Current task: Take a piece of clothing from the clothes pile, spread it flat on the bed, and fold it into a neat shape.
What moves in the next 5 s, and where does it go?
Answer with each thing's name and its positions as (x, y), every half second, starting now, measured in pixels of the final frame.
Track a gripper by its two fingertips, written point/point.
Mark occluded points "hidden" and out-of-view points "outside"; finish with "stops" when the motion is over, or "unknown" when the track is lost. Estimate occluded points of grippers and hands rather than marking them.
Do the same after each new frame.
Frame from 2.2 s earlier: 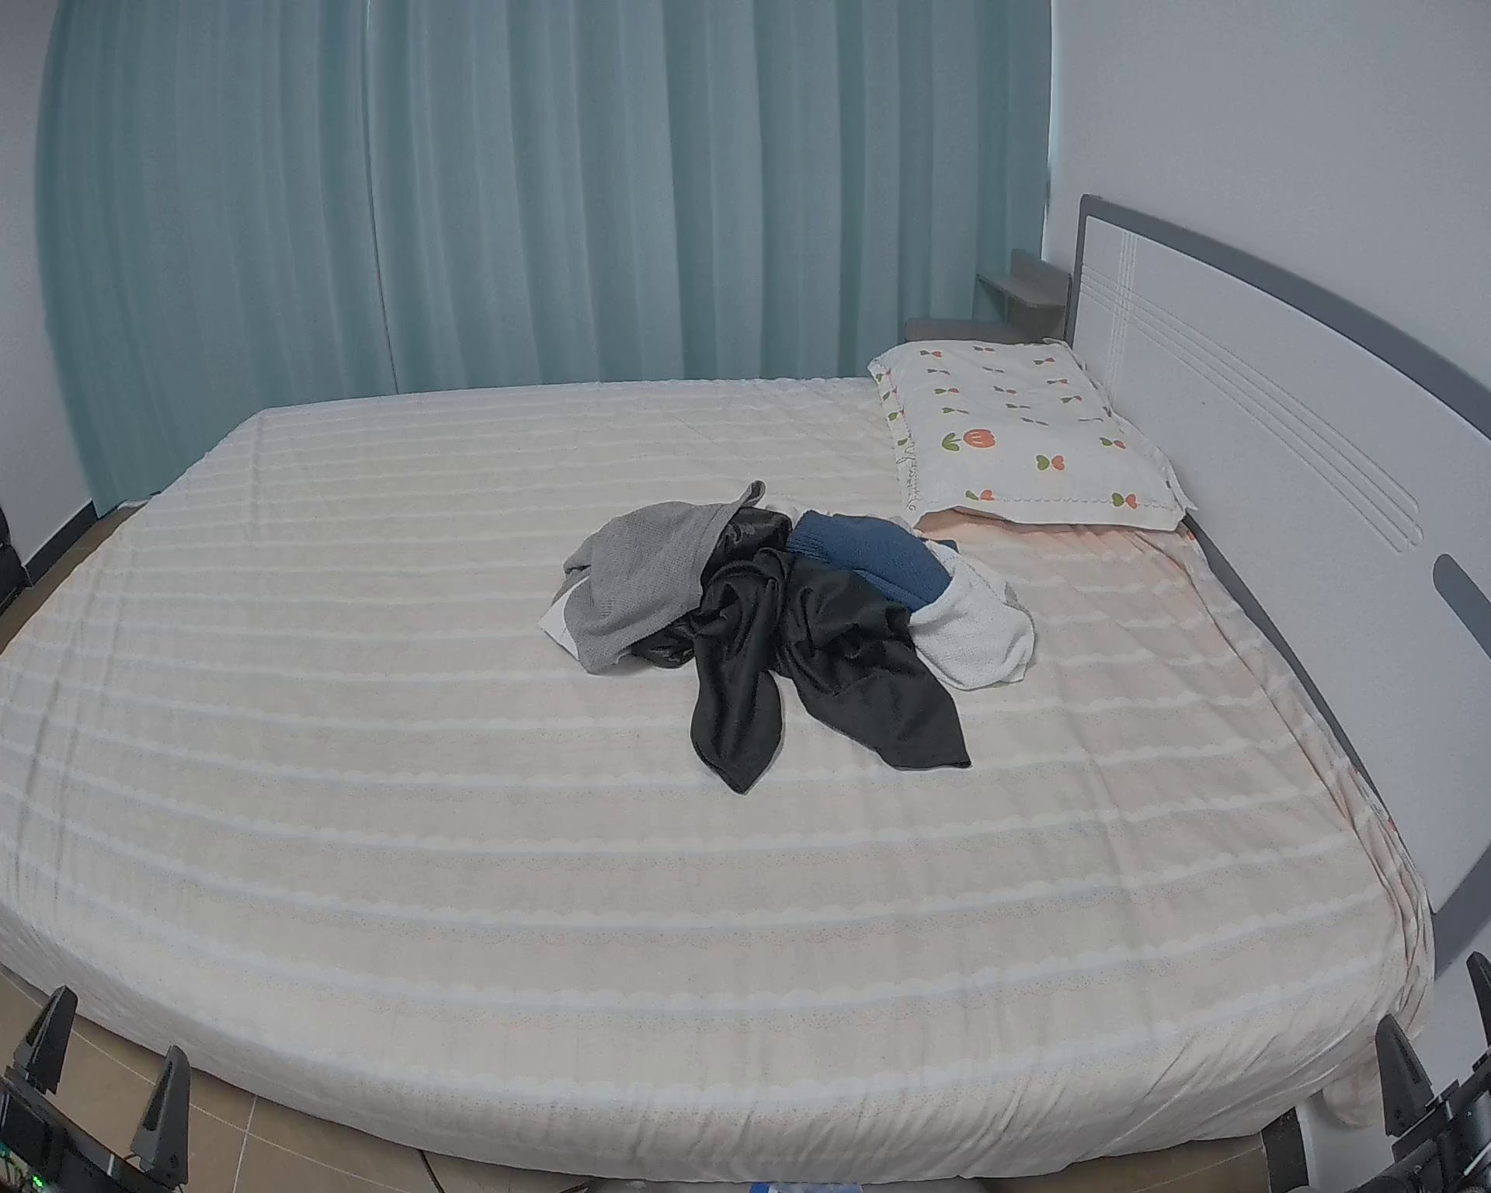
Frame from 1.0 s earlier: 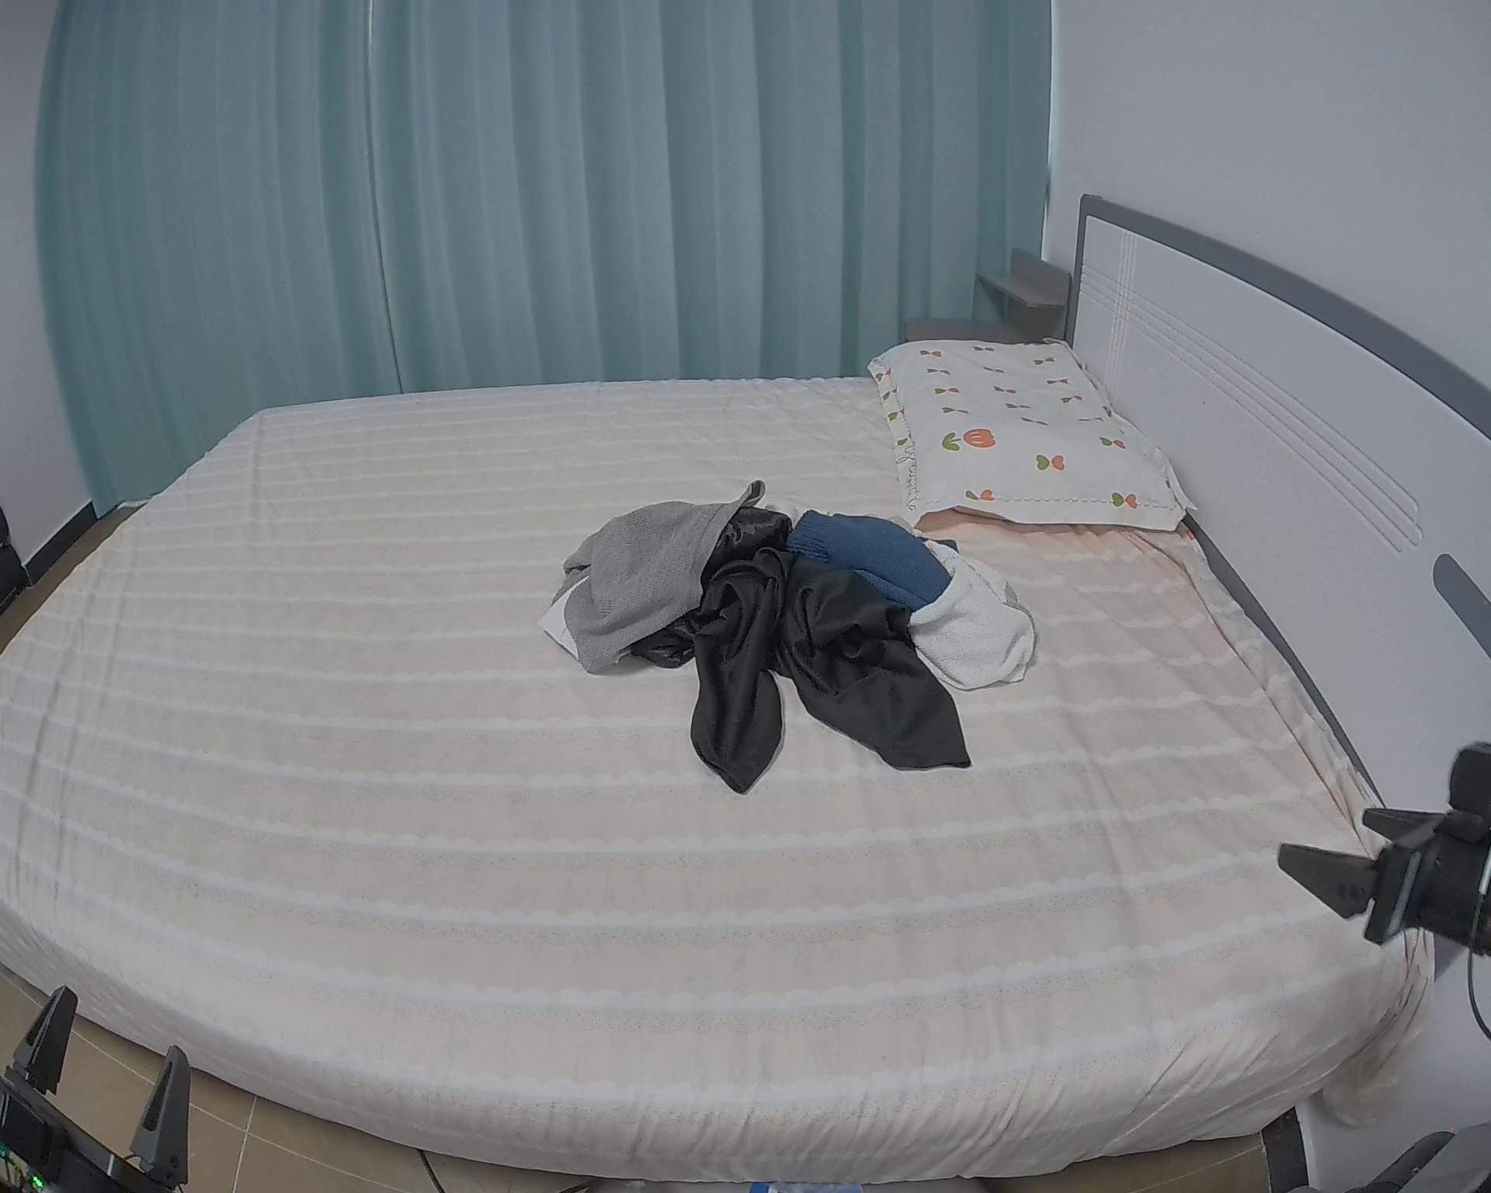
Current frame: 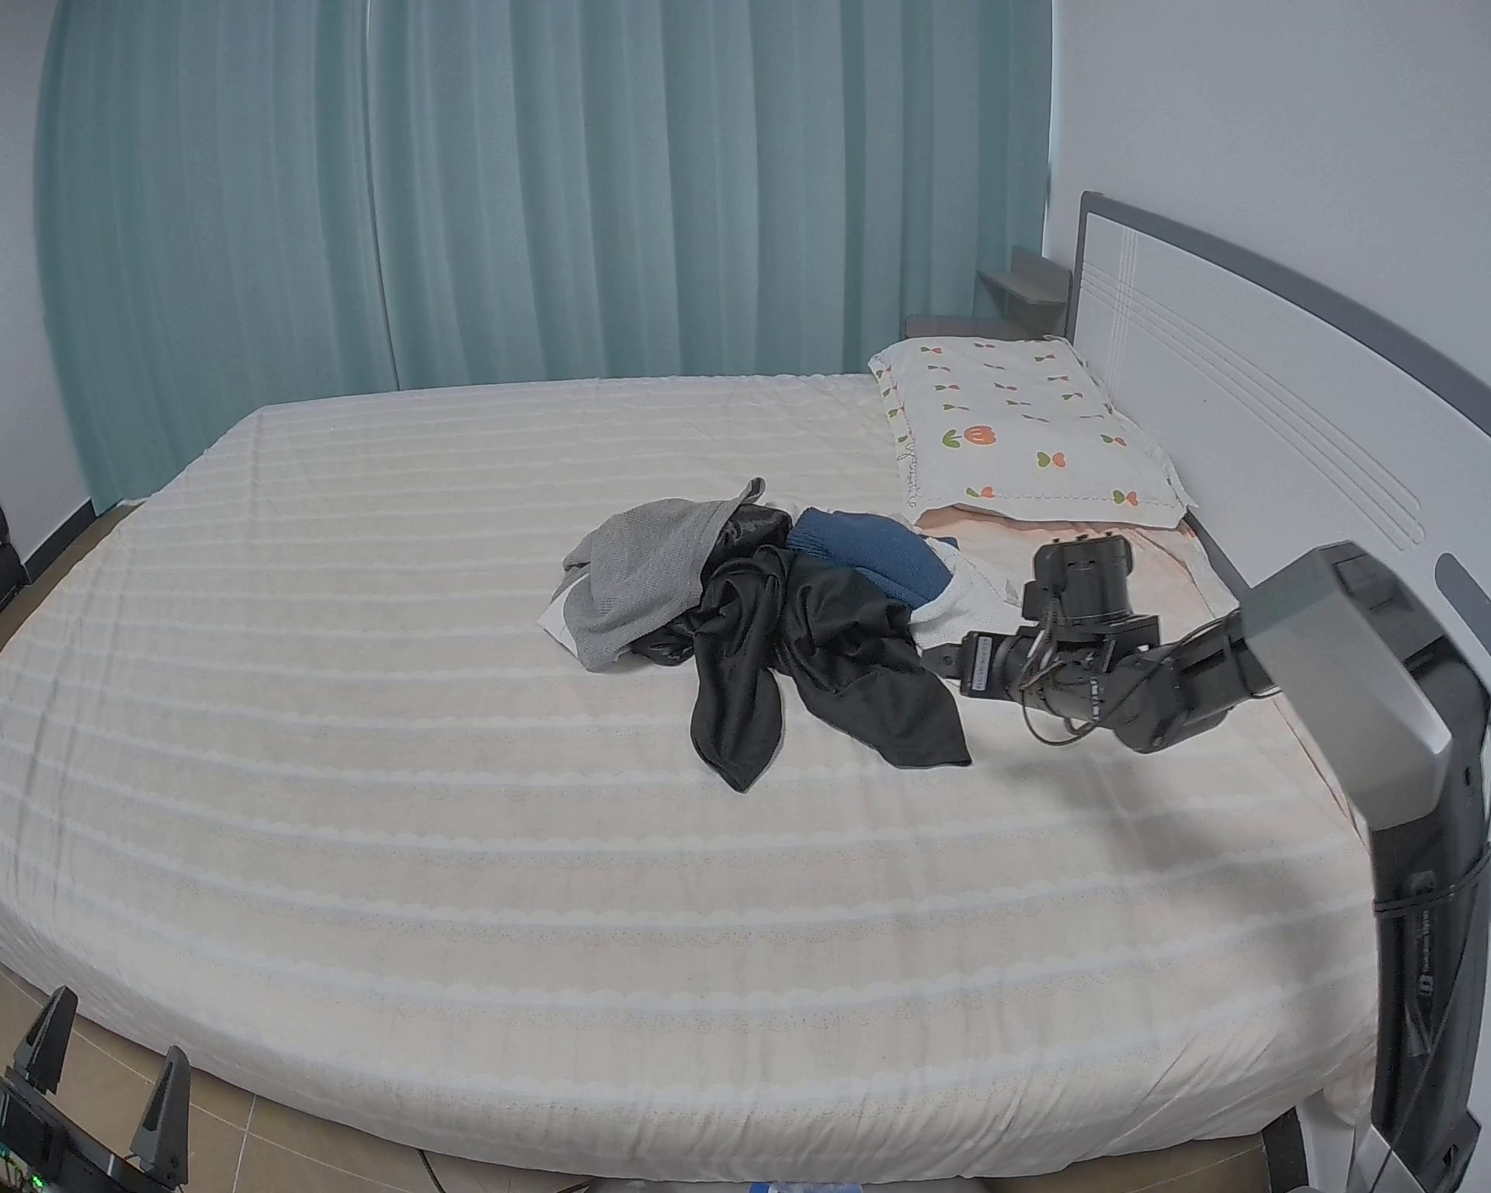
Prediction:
black T-shirt: (811, 657) (811, 657) (811, 657) (815, 669) (834, 683) (870, 690) (902, 683) (912, 667) (912, 631) (919, 598) (917, 592)
robot's left gripper: (74, 993)/(179, 1051) (74, 993)/(179, 1051) (74, 993)/(179, 1052) (74, 993)/(179, 1052) (74, 993)/(179, 1051) (75, 993)/(180, 1053) (42, 961)/(132, 1012) (82, 827)/(179, 870) (317, 800)/(433, 829) (547, 804)/(673, 818) (662, 817)/(779, 826)
robot's right gripper: (918, 648)/(1006, 659) (876, 701)/(959, 708) (908, 712)/(912, 713) (908, 752)/(912, 754) (982, 696)/(985, 699) (1054, 595)/(1054, 598) (1074, 492)/(1074, 496) (1054, 457)/(1056, 461) (1038, 346)/(1041, 351) (1034, 284)/(1037, 290) (1021, 272)/(1024, 278)

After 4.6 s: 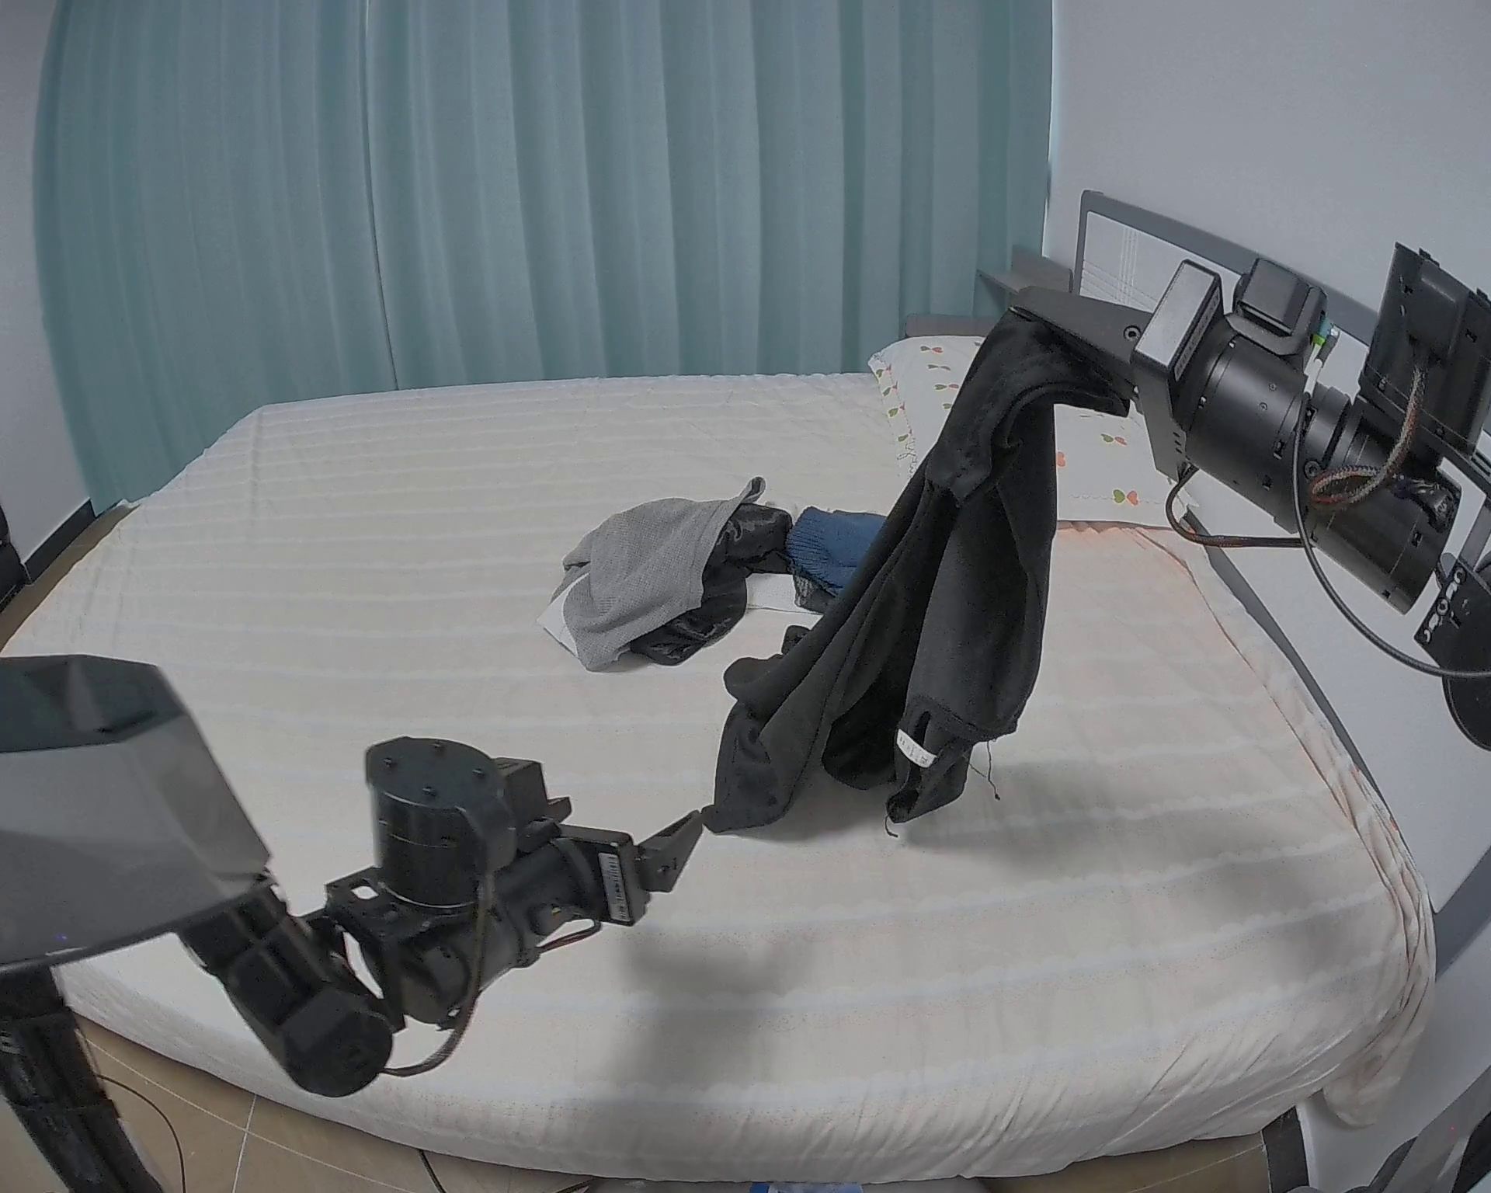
black T-shirt: (920, 594) (916, 592) (920, 599) (923, 648) (881, 678) (853, 736) (829, 776) (818, 784) (815, 771) (834, 776) (866, 782)
robot's left gripper: (577, 807)/(702, 818) (674, 816)/(790, 825) (717, 798)/(815, 802) (689, 768)/(696, 767) (611, 588)/(618, 584) (569, 677)/(575, 672) (595, 787)/(601, 782) (608, 803)/(615, 799) (598, 778)/(604, 773) (589, 764)/(595, 759) (575, 749)/(580, 743)
robot's right gripper: (1031, 280)/(1034, 286) (1021, 272)/(1024, 278) (1032, 282)/(1035, 288) (1035, 376)/(1038, 381) (1046, 390)/(1048, 395) (1027, 550)/(1030, 555) (996, 632)/(998, 637) (994, 641)/(997, 645) (994, 641)/(996, 645) (998, 638)/(1001, 643) (1000, 631)/(1003, 635)

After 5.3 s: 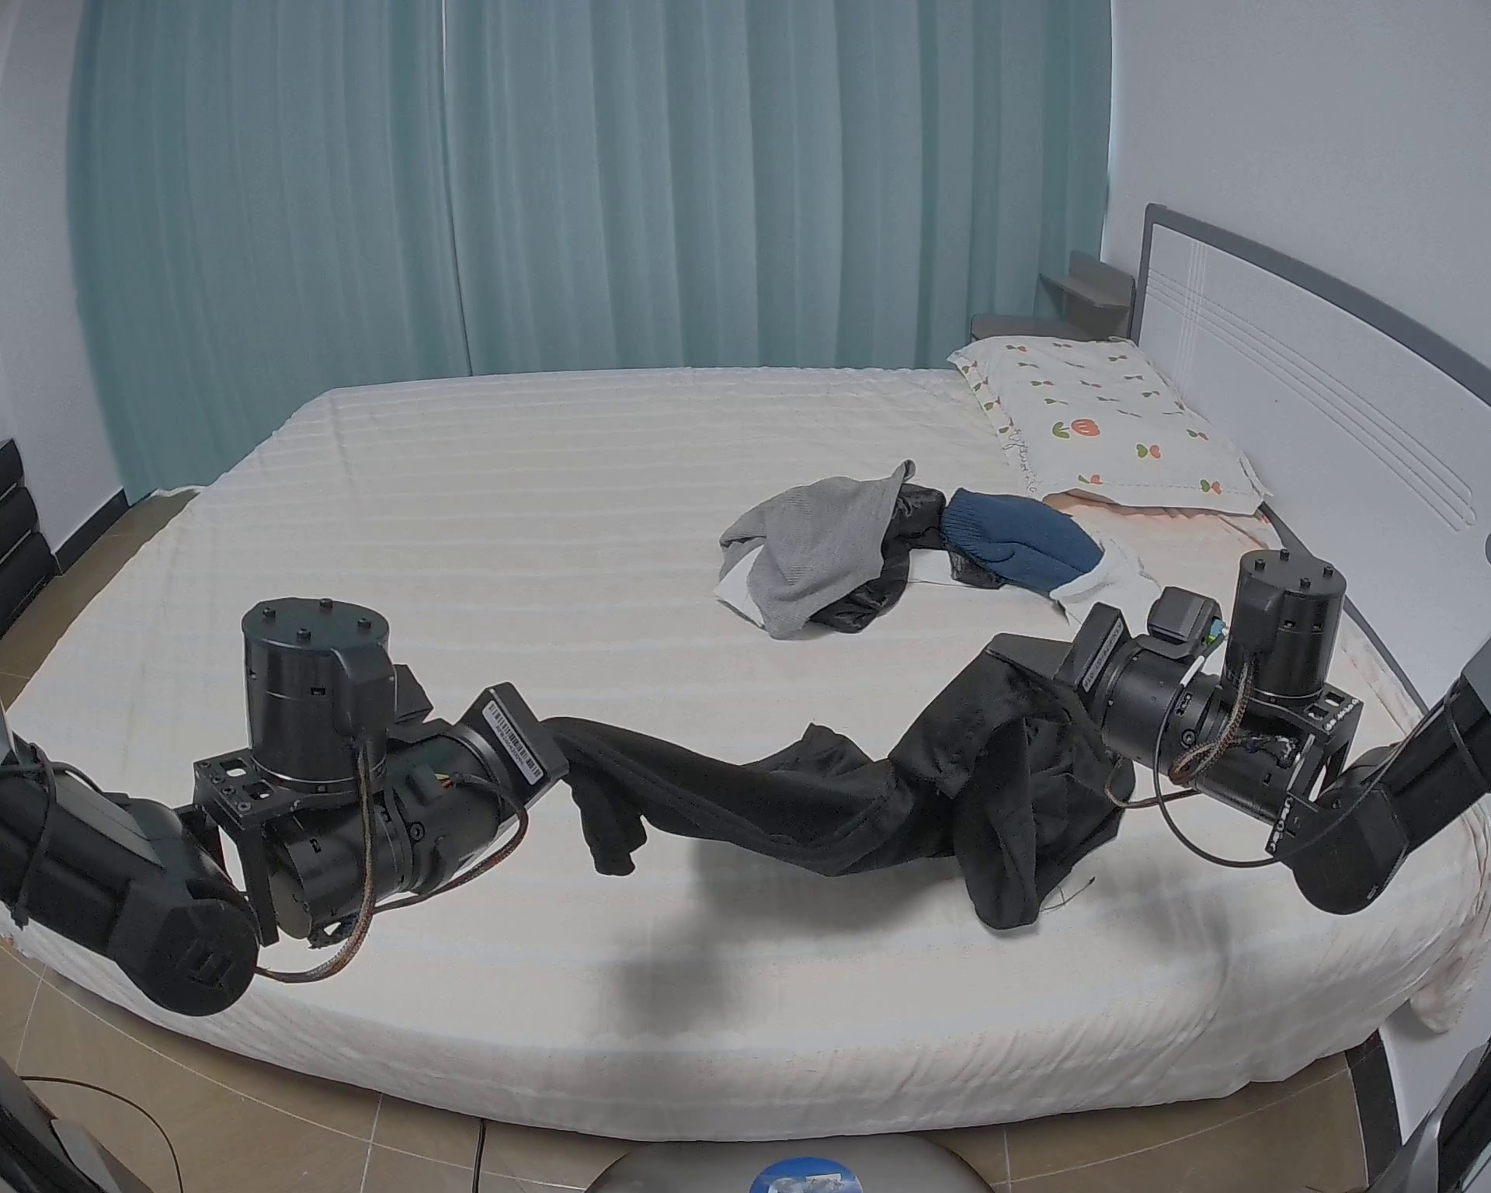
black T-shirt: (885, 785) (909, 781) (909, 783) (902, 789) (892, 795) (869, 800) (843, 778) (804, 650) (875, 591) (848, 678) (844, 756)
robot's left gripper: (570, 743)/(576, 738) (559, 731)/(564, 726) (552, 722)/(557, 717) (547, 718)/(553, 712) (519, 711)/(524, 705) (521, 731)/(526, 725) (495, 721)/(501, 715) (387, 469)/(393, 460) (431, 422)/(438, 415) (526, 497)/(532, 492) (576, 583)/(580, 579)
robot's right gripper: (1001, 631)/(1003, 635) (1013, 613)/(1015, 617) (1016, 606)/(1019, 611) (1017, 606)/(1019, 610) (1019, 623)/(1022, 627) (1065, 661)/(1067, 666) (1161, 623)/(1163, 627) (1346, 195)/(1347, 203) (1202, 122)/(1205, 128) (1092, 273)/(1095, 278) (1054, 420)/(1057, 424)

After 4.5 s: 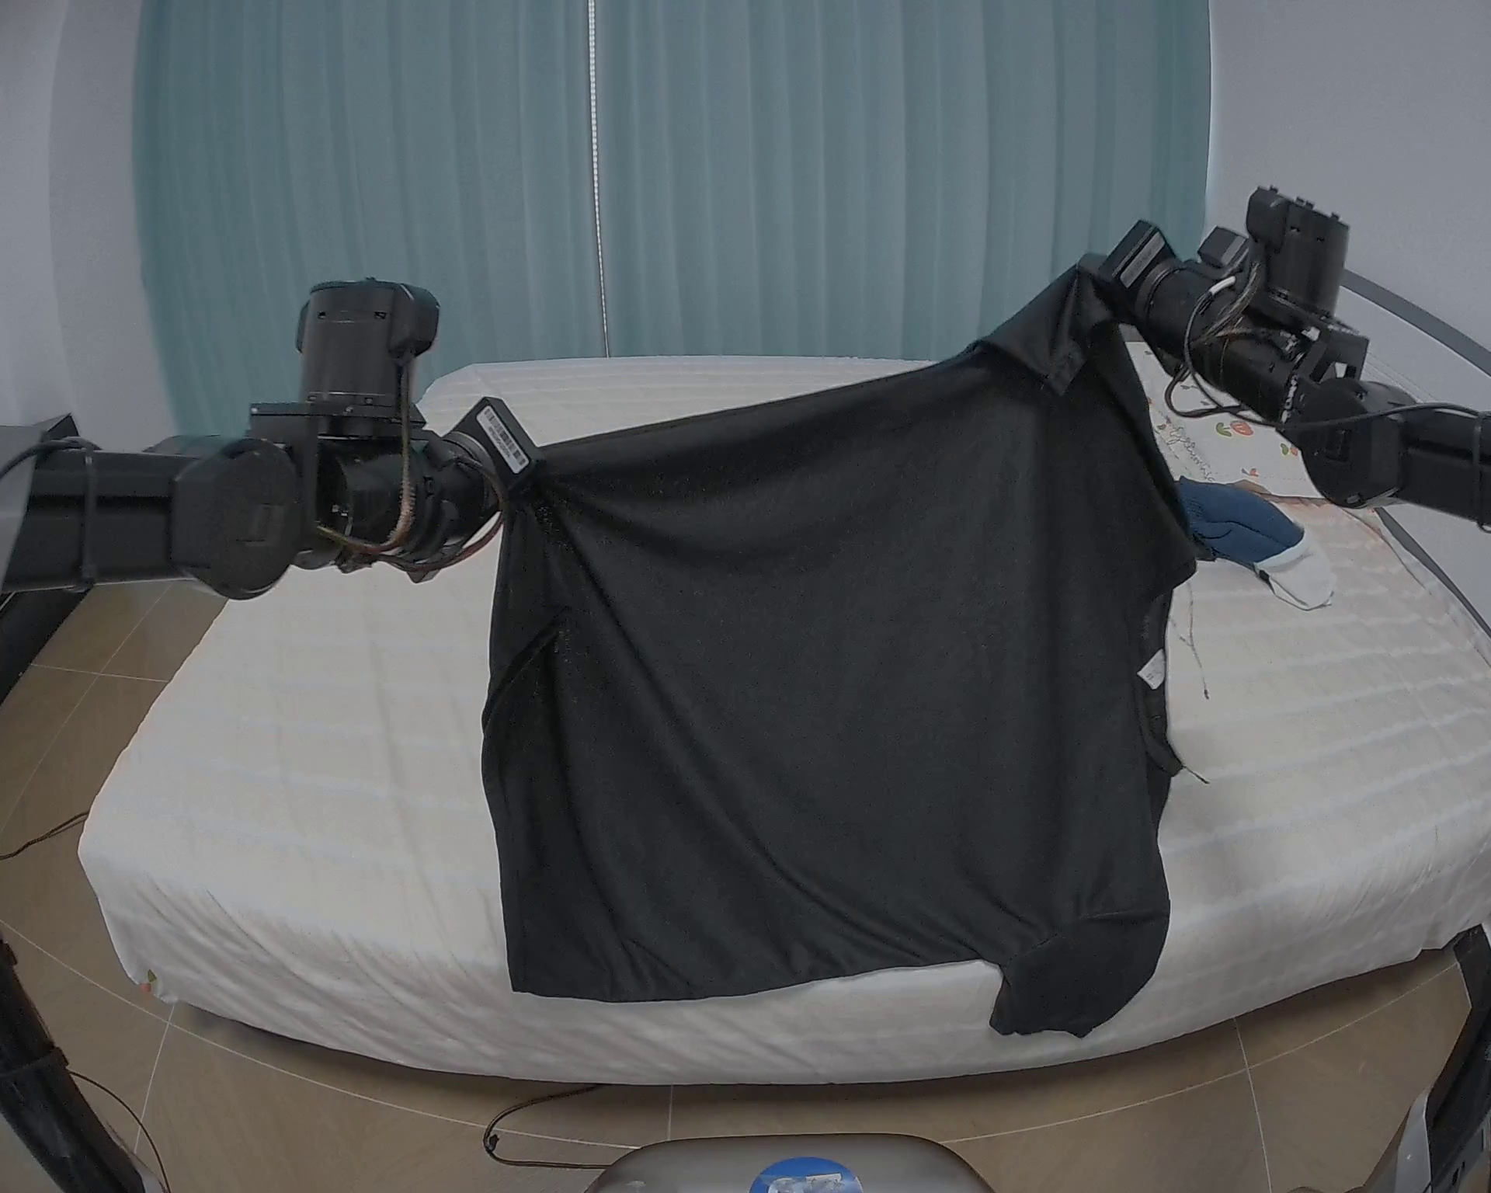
black T-shirt: (848, 678) (844, 756) (840, 833) (839, 865) (839, 867) (839, 867) (829, 867) (781, 869) (766, 877) (766, 850) (767, 824)
robot's left gripper: (526, 497)/(532, 492) (576, 583)/(580, 579) (568, 696)/(627, 640) (538, 758)/(611, 690) (510, 812)/(589, 739) (497, 868)/(566, 786) (489, 917)/(548, 830) (487, 921)/(546, 834) (486, 907)/(542, 820) (477, 907)/(533, 821) (425, 948)/(492, 873)
robot's right gripper: (1092, 273)/(1095, 278) (1054, 420)/(1057, 424) (993, 535)/(1050, 585) (1017, 604)/(1078, 658) (1055, 662)/(1108, 732) (1073, 722)/(1122, 789) (1054, 756)/(1109, 814) (1061, 753)/(1115, 811) (1043, 799)/(1099, 854) (1037, 801)/(1097, 852) (1075, 816)/(1134, 865)

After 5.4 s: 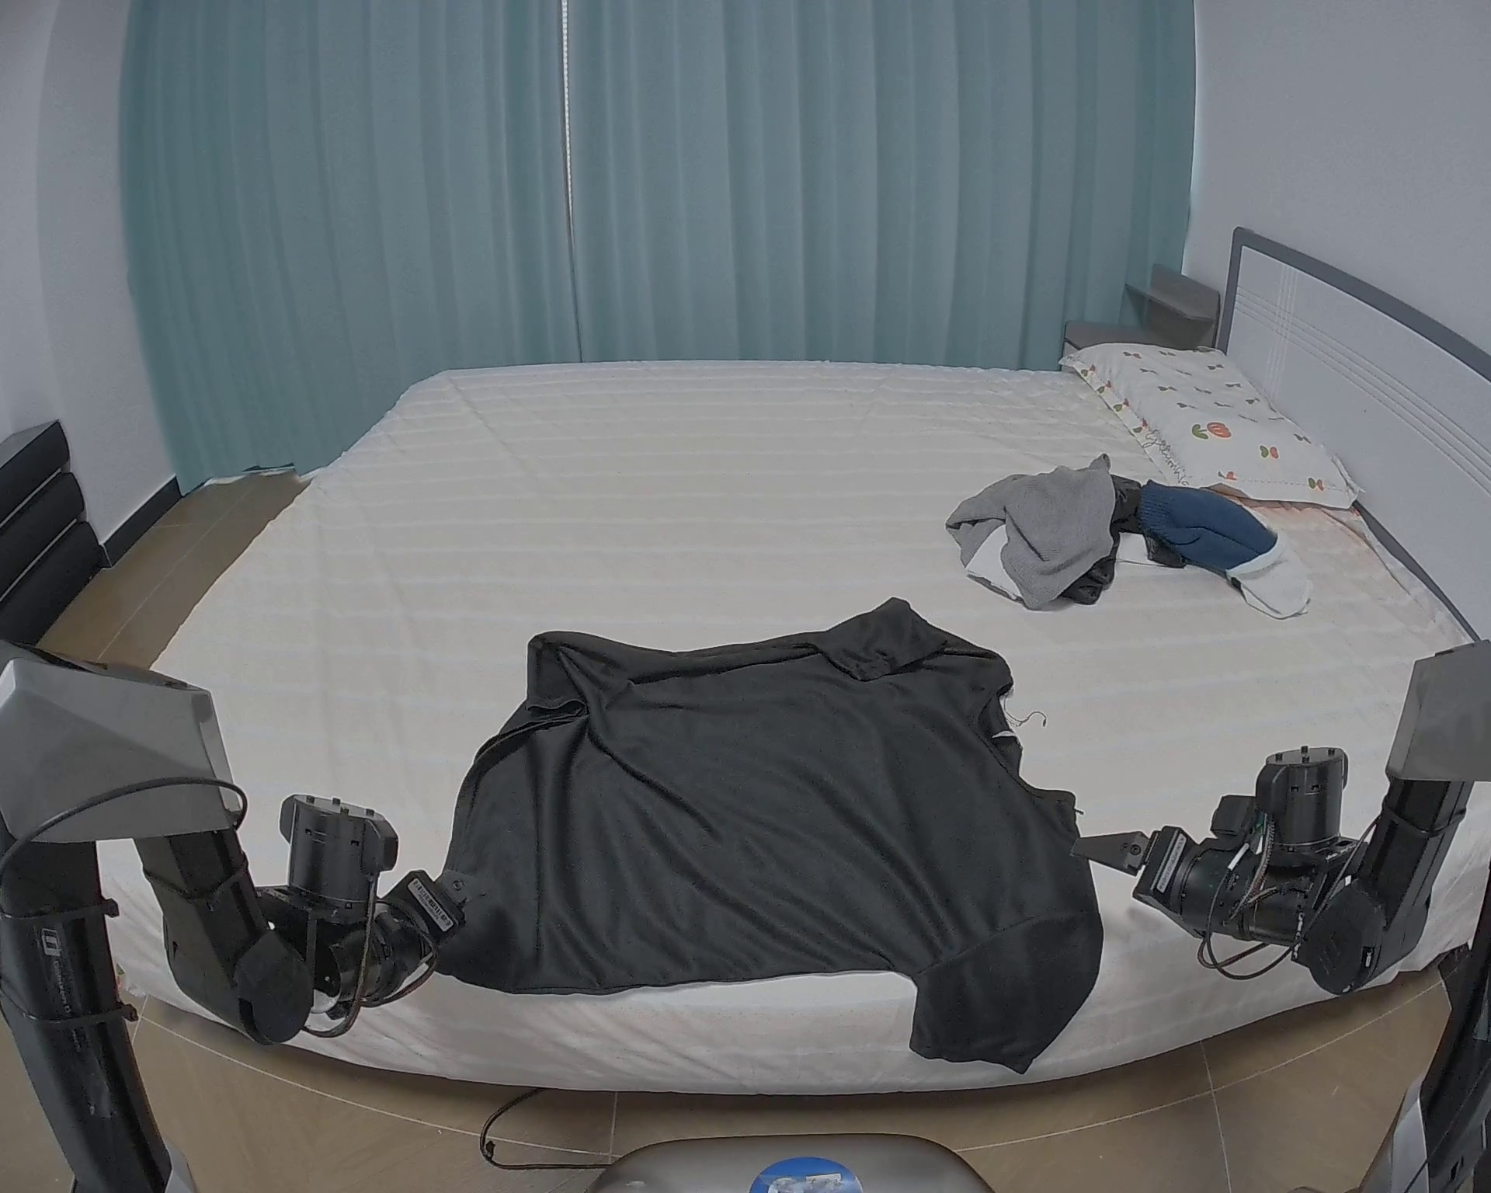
black T-shirt: (767, 820) (767, 820) (767, 820) (767, 820) (772, 820) (776, 823) (776, 825) (772, 825) (787, 829) (805, 856) (806, 902)
robot's left gripper: (406, 953)/(478, 890) (430, 957)/(464, 930) (434, 946)/(438, 942) (428, 940)/(432, 936) (418, 937)/(423, 934) (411, 946)/(415, 943) (381, 963)/(456, 909) (375, 935)/(440, 869) (369, 930)/(431, 862) stops
robot's right gripper: (1079, 840)/(1137, 885) (1072, 858)/(1130, 901) (1056, 874)/(1117, 913) (1066, 906)/(1096, 920) (1121, 929)/(1125, 930) (1131, 947)/(1135, 948) (1093, 910)/(1159, 928) (1096, 871)/(1157, 901) (1104, 818)/(1157, 863) (1106, 794)/(1156, 840) (1104, 797)/(1154, 842)

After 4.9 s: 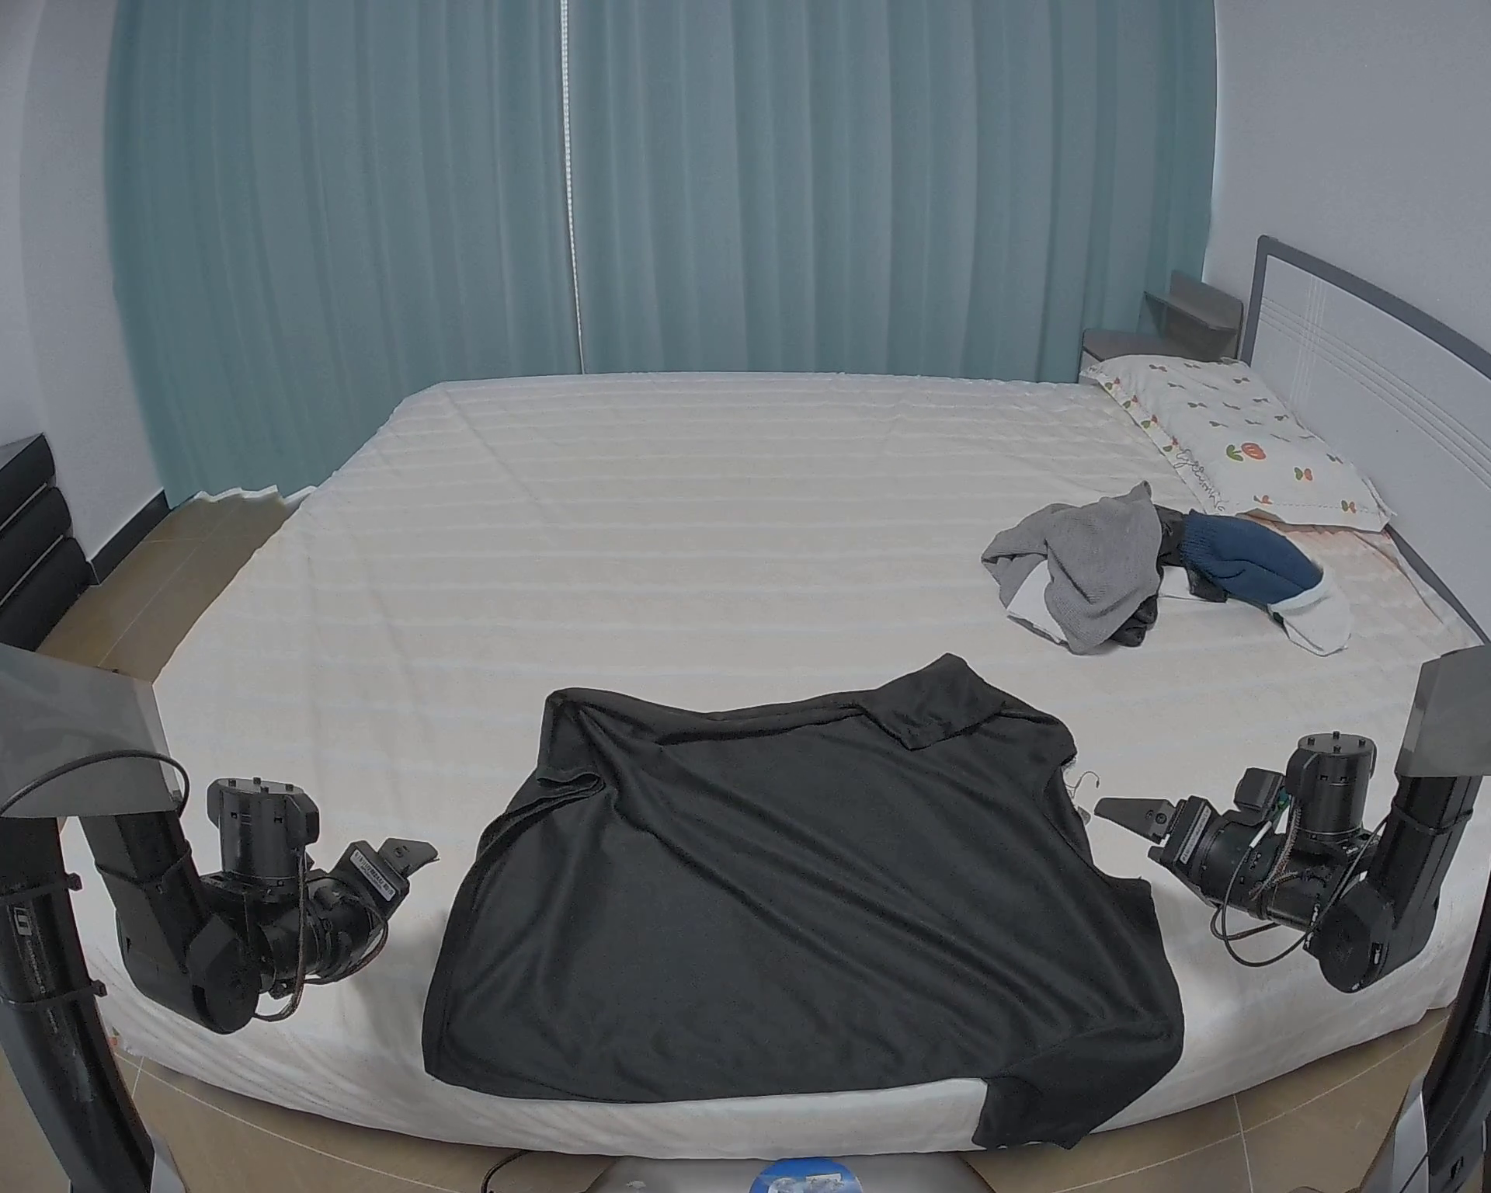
black T-shirt: (806, 899) (806, 911) (834, 913) (839, 918) (839, 918) (837, 917) (831, 913) stops
robot's left gripper: (374, 927)/(430, 853) (377, 922)/(431, 846) (386, 893)/(438, 815) (479, 798)/(539, 723) (555, 787)/(623, 731) (584, 769)/(596, 760) (549, 728)/(553, 724) (502, 680)/(505, 676) (490, 679)/(493, 675) (470, 725)/(513, 657) (472, 743)/(510, 668)
robot's right gripper: (1104, 796)/(1155, 842) (1103, 798)/(1154, 843) (1097, 800)/(1147, 847) (1097, 801)/(1146, 849) (1094, 796)/(1142, 847) (1090, 796)/(1139, 846) (1094, 789)/(1142, 840) (1094, 787)/(1142, 837) (1097, 781)/(1145, 832) (1085, 754)/(1132, 807) (1000, 680)/(1057, 735)

